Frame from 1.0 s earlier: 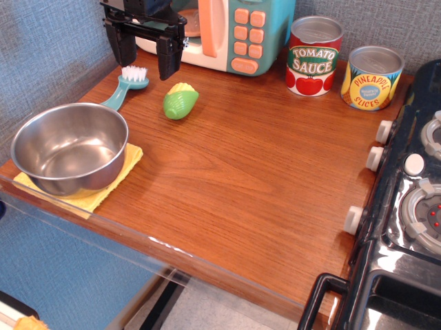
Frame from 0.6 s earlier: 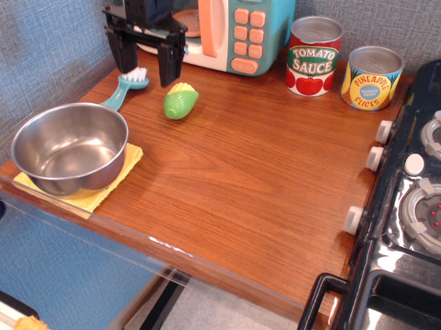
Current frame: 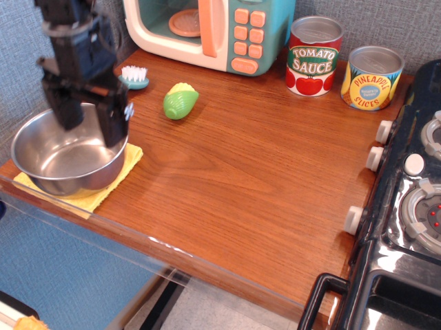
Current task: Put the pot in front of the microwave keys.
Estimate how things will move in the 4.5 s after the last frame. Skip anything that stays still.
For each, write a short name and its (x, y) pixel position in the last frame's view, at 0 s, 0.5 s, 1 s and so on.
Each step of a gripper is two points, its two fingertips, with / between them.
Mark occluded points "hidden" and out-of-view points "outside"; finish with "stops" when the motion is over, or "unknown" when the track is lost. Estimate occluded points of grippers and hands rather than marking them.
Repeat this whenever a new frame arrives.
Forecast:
silver metal pot: (70, 150) (70, 150) (70, 150) (88, 147) (141, 110) (250, 107) (264, 101) stops
black robot gripper: (71, 127)/(114, 144) (92, 158)/(131, 178) (103, 167)/(126, 186) (119, 158)/(134, 171) (174, 120)/(184, 129) (274, 118)/(283, 126) (283, 124)/(291, 132) (259, 114)/(279, 127) (196, 69)/(239, 83) (148, 104)/(184, 124)

